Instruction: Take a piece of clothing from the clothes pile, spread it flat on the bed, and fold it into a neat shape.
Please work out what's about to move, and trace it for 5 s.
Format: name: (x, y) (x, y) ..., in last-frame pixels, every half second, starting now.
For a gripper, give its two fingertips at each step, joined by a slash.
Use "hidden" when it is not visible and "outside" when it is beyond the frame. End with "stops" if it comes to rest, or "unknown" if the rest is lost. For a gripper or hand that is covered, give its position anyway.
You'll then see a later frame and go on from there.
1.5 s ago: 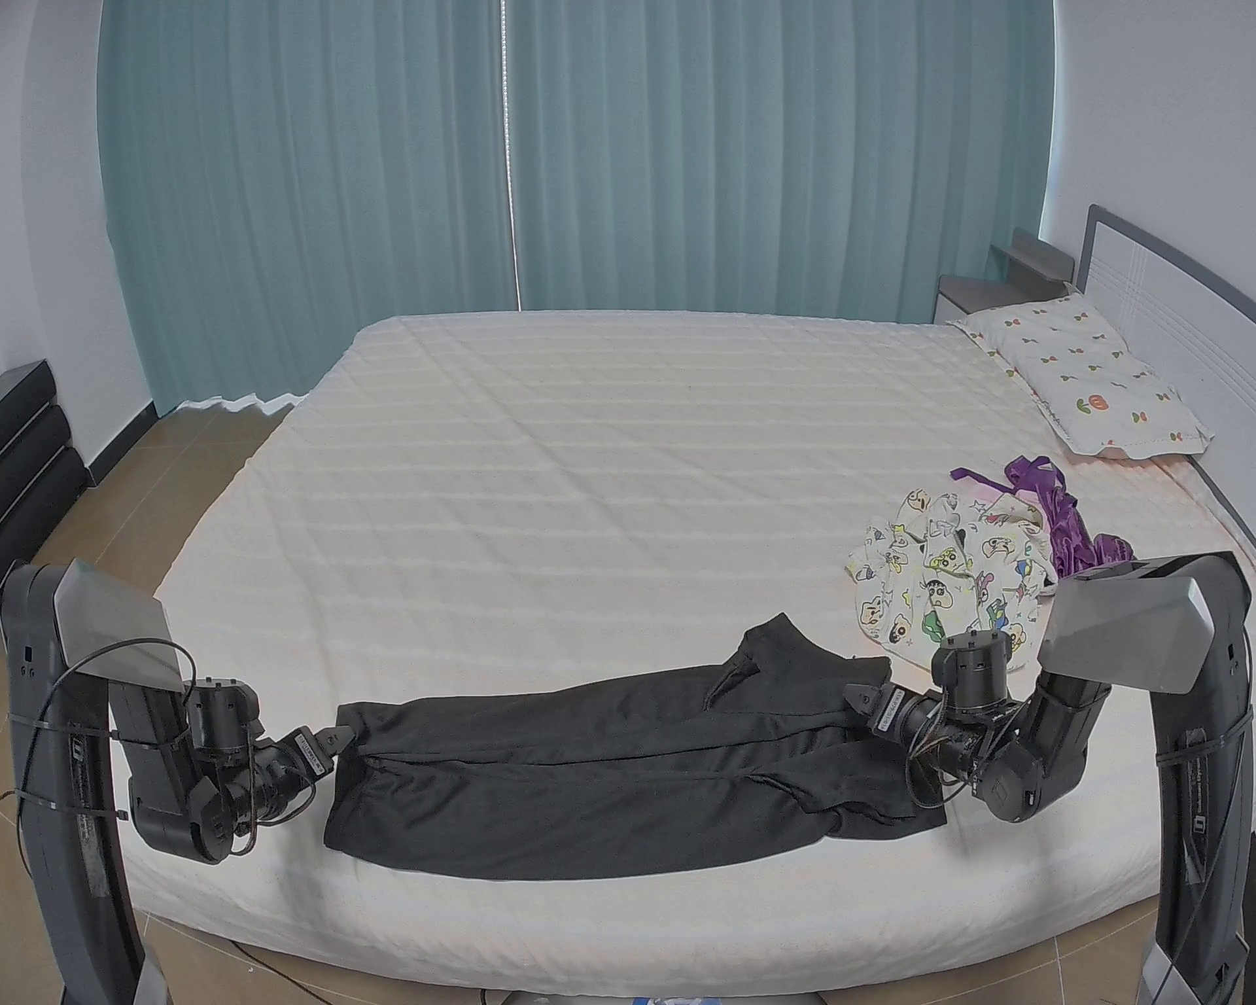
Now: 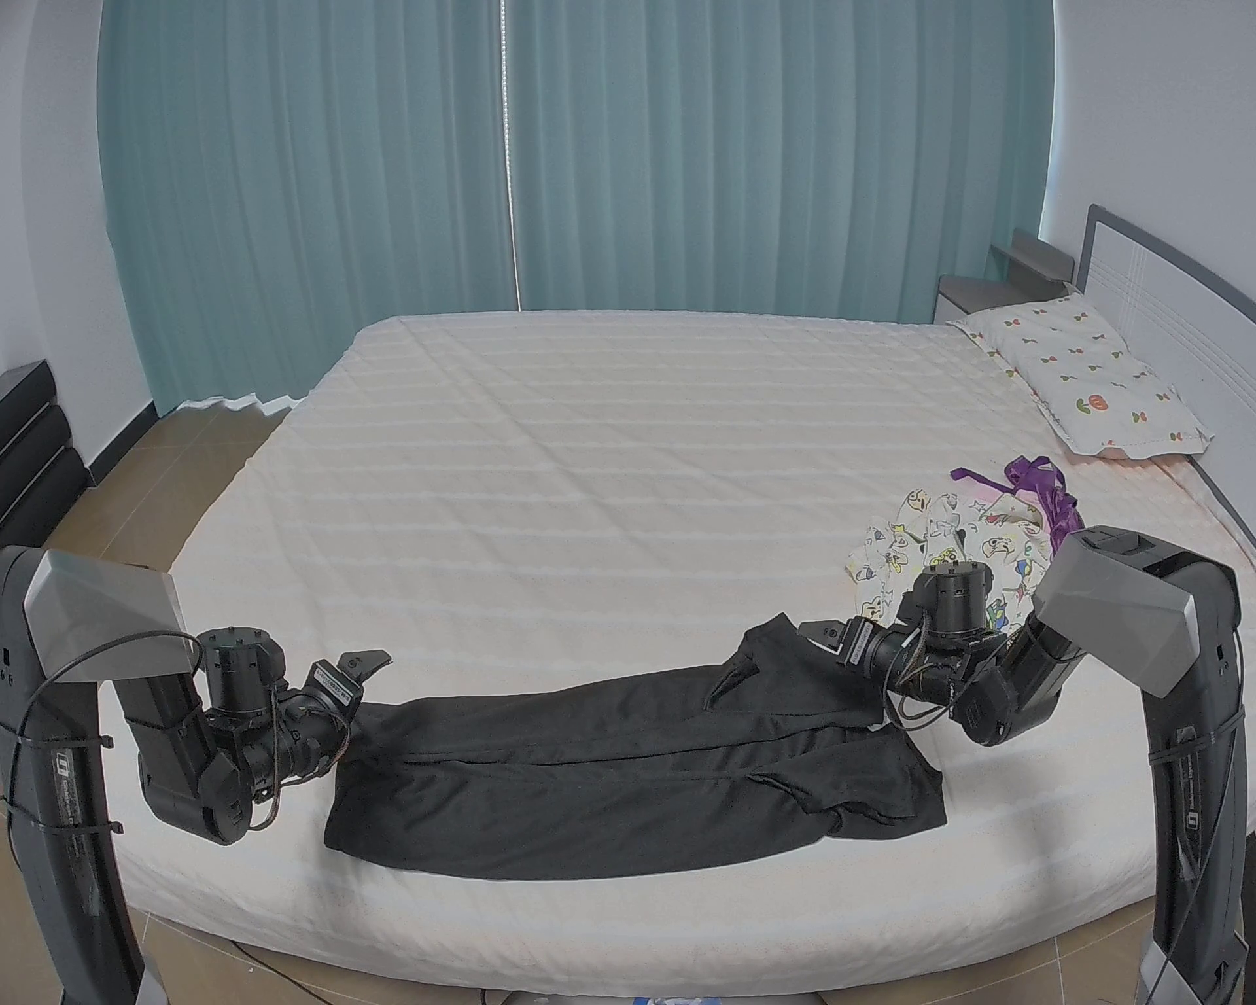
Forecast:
robot's right gripper: (803, 625)/(860, 655) (818, 645)/(844, 657) (840, 669)/(843, 671) (865, 681)/(868, 682) (872, 702)/(876, 703) (882, 714)/(886, 715) (848, 688)/(912, 697) (745, 635)/(810, 672) (718, 661)/(783, 697) (704, 600)/(758, 646) (727, 606)/(782, 648)

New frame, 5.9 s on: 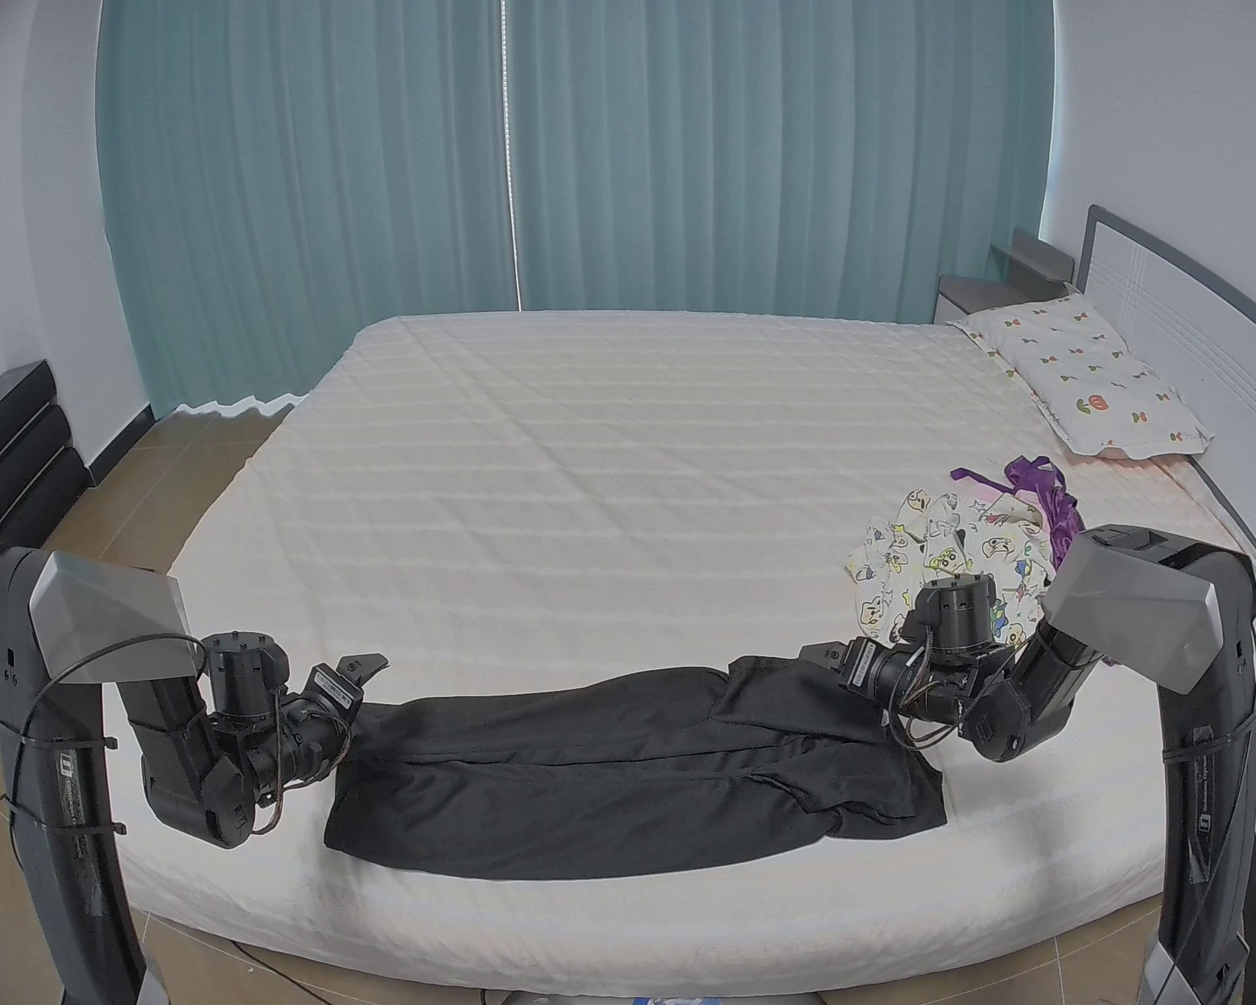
robot's left gripper: (353, 729)/(385, 661) (353, 729)/(386, 661) (349, 730)/(382, 662) (332, 779)/(376, 709) (326, 774)/(373, 708) (334, 759)/(373, 706) (343, 735)/(346, 731) (340, 704)/(342, 700) (339, 698)/(341, 694) (338, 698)/(341, 693) (330, 669)/(332, 665)
robot's right gripper: (809, 650)/(869, 680) (856, 698)/(861, 700) (863, 701)/(886, 705) (846, 681)/(912, 699) (844, 686)/(909, 705) (851, 680)/(914, 706) (852, 685)/(916, 711) (829, 711)/(896, 744) (819, 706)/(888, 742) (842, 710)/(851, 715) (855, 632)/(858, 635)

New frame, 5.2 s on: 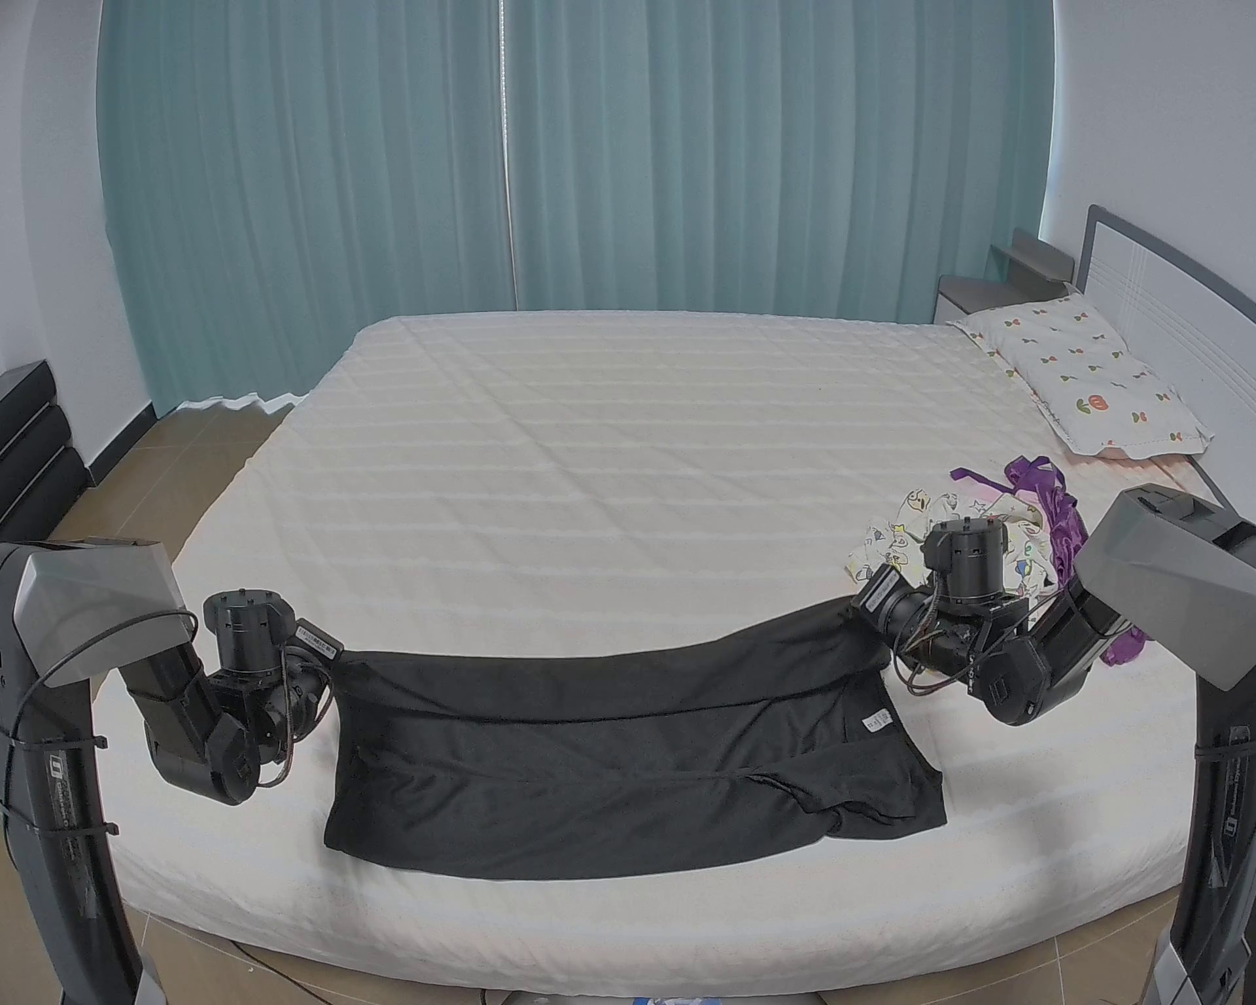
robot's left gripper: (323, 650)/(325, 646) (314, 645)/(316, 641) (320, 674)/(323, 670) (307, 609)/(309, 604) (315, 683)/(318, 680) (320, 720)/(324, 717) (328, 748)/(332, 745) (331, 763)/(335, 760) (300, 780)/(358, 740) (299, 780)/(354, 735) (312, 805)/(370, 764)
robot's right gripper: (863, 580)/(866, 583) (883, 620)/(886, 623) (879, 623)/(882, 625) (885, 564)/(888, 567) (885, 629)/(888, 631) (880, 670)/(884, 671) (876, 698)/(880, 699) (874, 711)/(881, 712) (856, 681)/(922, 702) stops

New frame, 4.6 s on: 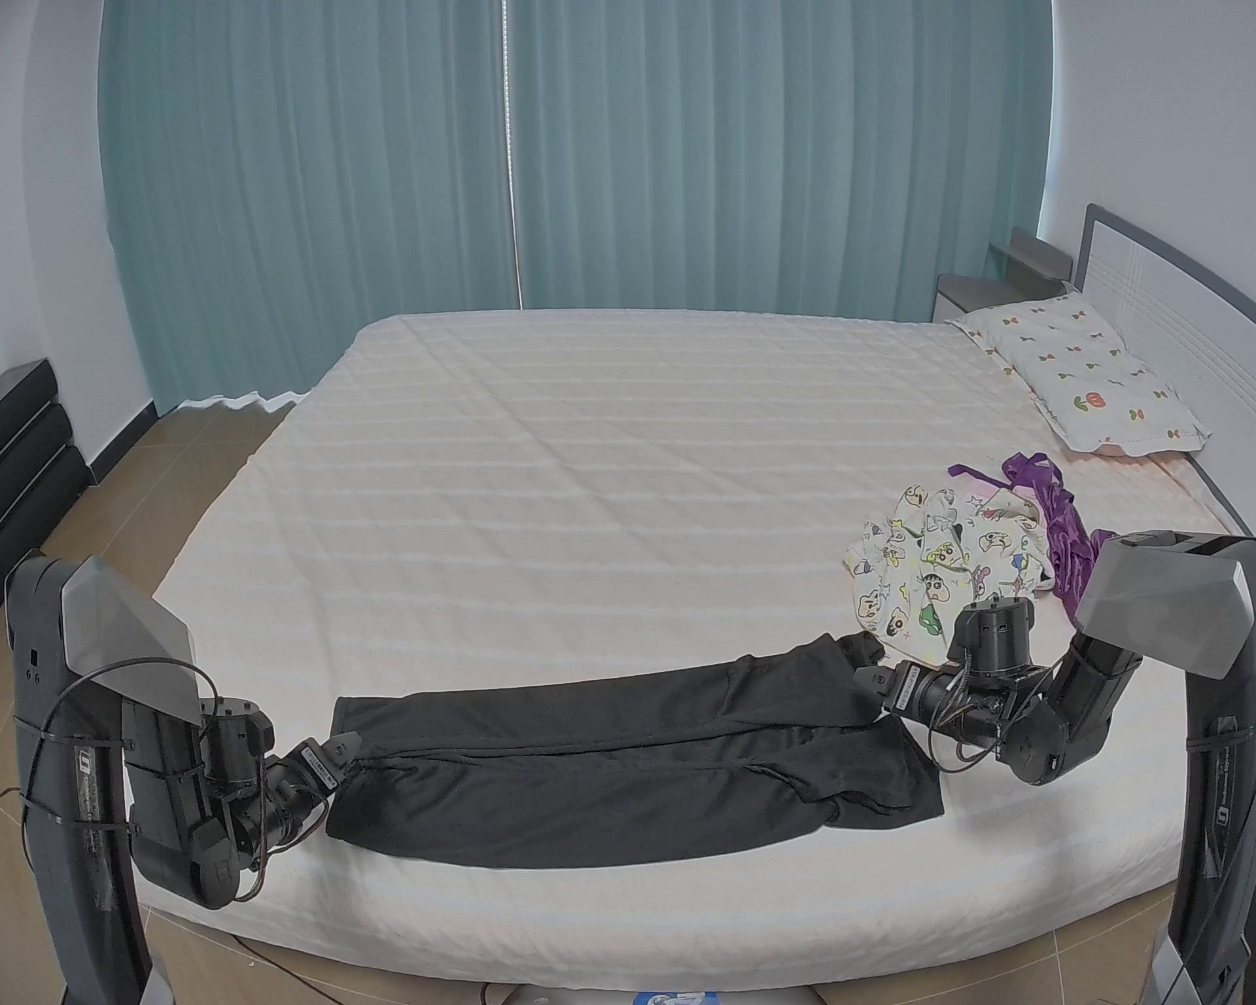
robot's left gripper: (303, 785)/(358, 741) (317, 810)/(376, 771) (345, 805)/(349, 803) (327, 828)/(332, 827) (298, 839)/(347, 827) (280, 782)/(347, 754) (319, 741)/(382, 709) (329, 753)/(392, 725) (349, 750)/(353, 748) (338, 743)/(342, 742) (339, 738)/(342, 737)
robot's right gripper: (861, 670)/(926, 695) (858, 675)/(923, 699) (857, 677)/(922, 700) (857, 677)/(922, 701) (858, 677)/(922, 701) (857, 675)/(922, 699) (856, 677)/(921, 701) (852, 682)/(917, 705) (852, 682)/(918, 705) (852, 682)/(917, 705) (839, 691)/(901, 713)

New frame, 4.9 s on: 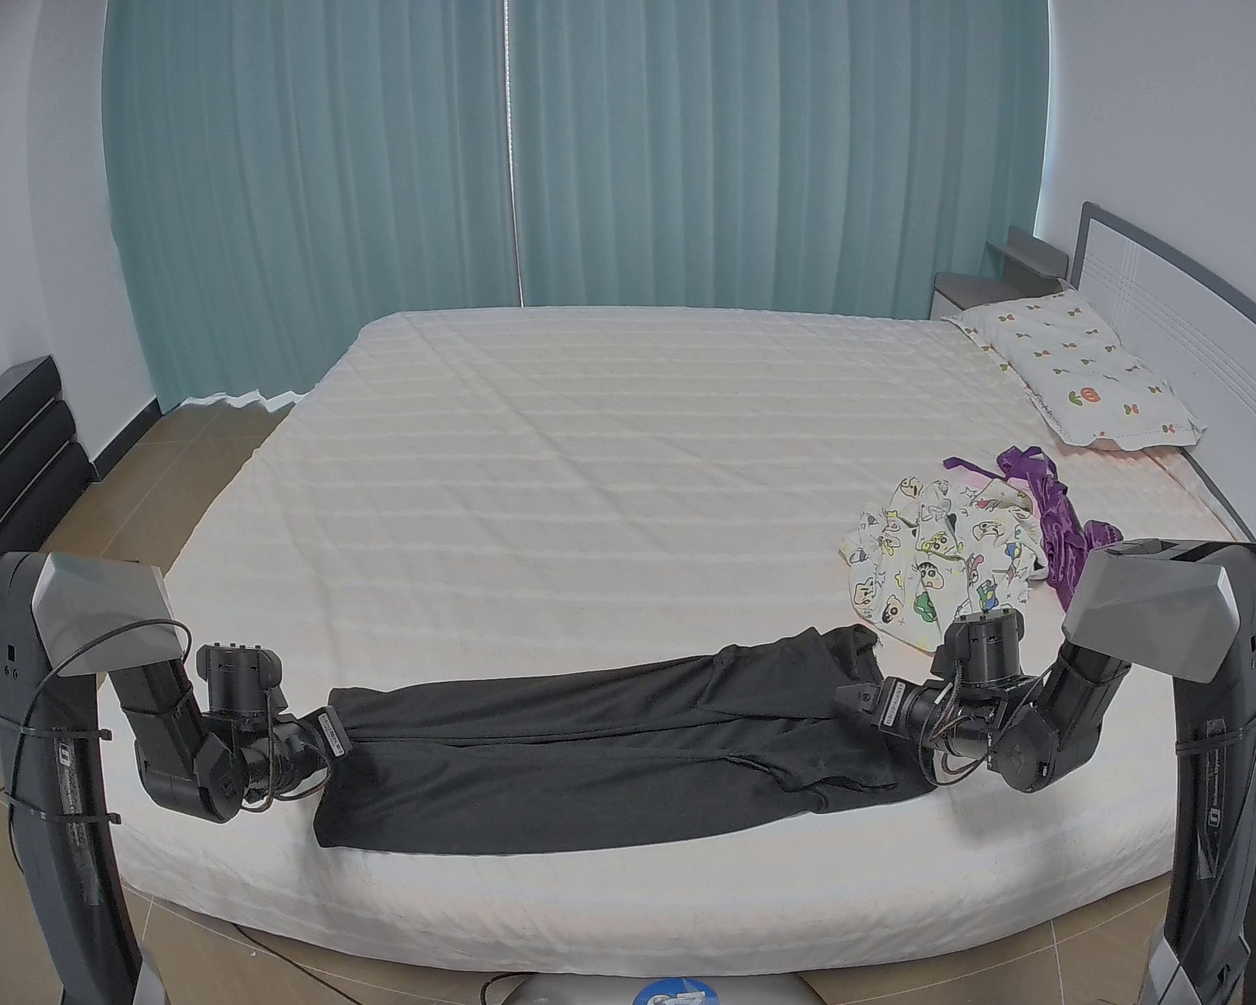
robot's left gripper: (339, 738)/(342, 736) (339, 738)/(343, 737) (340, 739)/(343, 738) (340, 741)/(344, 739) (341, 741)/(344, 739) (324, 753)/(365, 733) (297, 730)/(360, 697) (316, 740)/(383, 716) (327, 737)/(394, 725) (344, 743)/(399, 735) (358, 744)/(364, 743)
robot's right gripper: (841, 688)/(904, 710) (825, 694)/(886, 715) (856, 711)/(860, 713) (872, 691)/(875, 693) (878, 684)/(881, 685) (866, 686)/(882, 692) (845, 678)/(906, 702) stops

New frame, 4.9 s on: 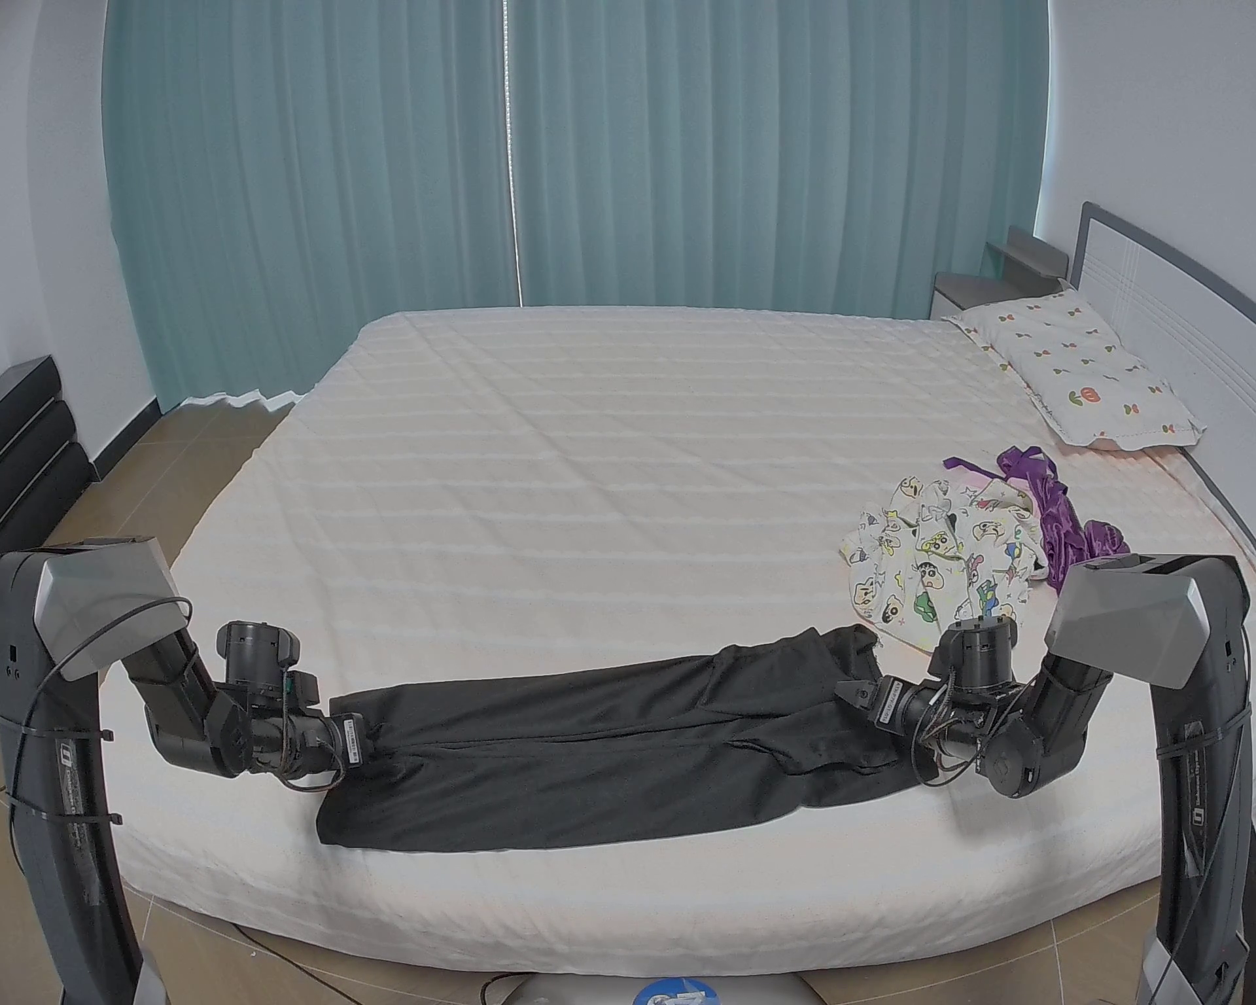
black garment: (630, 748) (613, 754) (577, 759) (574, 759) (581, 758) (593, 758) (583, 761) (584, 758) (585, 744) (575, 738) (541, 736)
robot's left gripper: (363, 746)/(368, 745) (315, 730)/(320, 729) (263, 713)/(268, 711) (286, 701)/(291, 699) (349, 697)/(355, 696) (377, 700)/(383, 698) (388, 704)/(394, 703) (390, 706)/(396, 705) (391, 696)/(398, 694) (414, 683)/(421, 681) (450, 670)/(457, 667)

